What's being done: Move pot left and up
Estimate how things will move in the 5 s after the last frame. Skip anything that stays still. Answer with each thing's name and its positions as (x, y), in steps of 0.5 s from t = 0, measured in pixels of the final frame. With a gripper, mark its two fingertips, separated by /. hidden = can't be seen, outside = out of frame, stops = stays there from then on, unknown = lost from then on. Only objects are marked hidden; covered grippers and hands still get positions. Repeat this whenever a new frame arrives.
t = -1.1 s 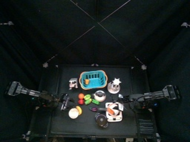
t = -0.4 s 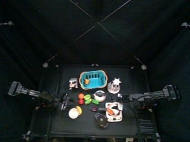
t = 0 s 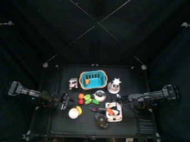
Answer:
black pot with lid: (102, 120) (102, 120) (102, 120) (102, 120) (102, 120) (102, 120) (101, 120) (95, 119) (93, 119) stops
robot's right gripper: (110, 110)/(110, 103) (110, 116)/(108, 110) (107, 124)/(105, 117) (108, 126)/(106, 119) (112, 132)/(110, 125) (110, 127)/(109, 124) (108, 124)/(107, 122) (102, 122)/(102, 119) (102, 121)/(101, 119) (101, 128)/(101, 126) (96, 130)/(95, 127)

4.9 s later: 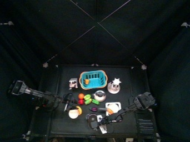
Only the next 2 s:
black pot with lid: (93, 119) (92, 119) (90, 114) (89, 111) (89, 111)
robot's right gripper: (97, 130)/(96, 127) (95, 129)/(94, 126) (93, 125)/(92, 122) (91, 121)/(91, 118) (91, 120)/(91, 117)

